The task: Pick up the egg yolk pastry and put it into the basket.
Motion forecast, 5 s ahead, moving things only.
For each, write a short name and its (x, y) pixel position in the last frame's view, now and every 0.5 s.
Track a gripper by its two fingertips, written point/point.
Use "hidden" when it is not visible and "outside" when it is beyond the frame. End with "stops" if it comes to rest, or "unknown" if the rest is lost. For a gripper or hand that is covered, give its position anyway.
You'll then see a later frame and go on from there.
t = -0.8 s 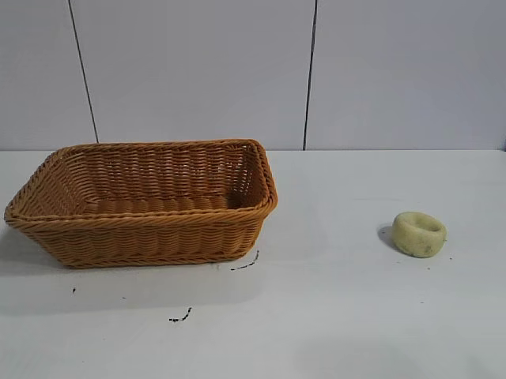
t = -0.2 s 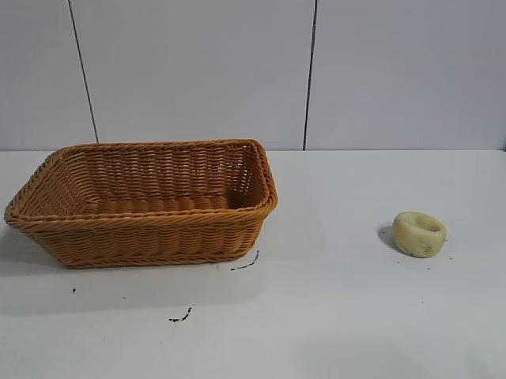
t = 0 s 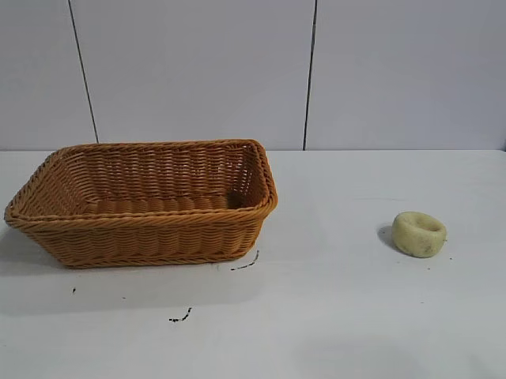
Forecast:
pale yellow egg yolk pastry: (419, 234) (419, 234) (419, 234) (419, 234) (419, 234) (419, 234) (422, 225) (394, 202) (325, 163) (256, 124) (199, 127)
black robot gripper: outside outside outside outside (392, 215)/(464, 214) (384, 242)/(453, 242) (402, 236)/(443, 229) (384, 213)/(407, 200) (316, 174)/(339, 160) (248, 136)/(270, 121) (192, 140)/(213, 125)

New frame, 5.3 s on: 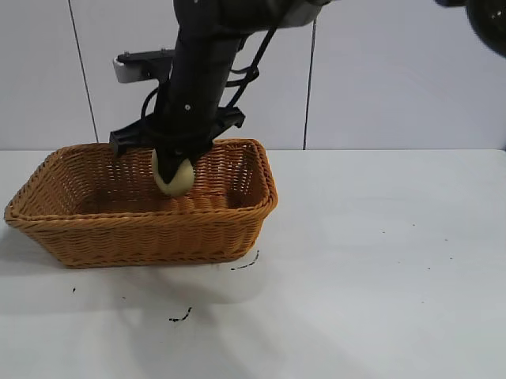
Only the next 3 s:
pale yellow egg yolk pastry: (173, 171) (171, 202) stops
black robot gripper: (167, 184)/(187, 169) (150, 198)/(193, 185) (194, 143)/(260, 130) (321, 112)/(386, 108) (395, 115)/(463, 117) outside outside

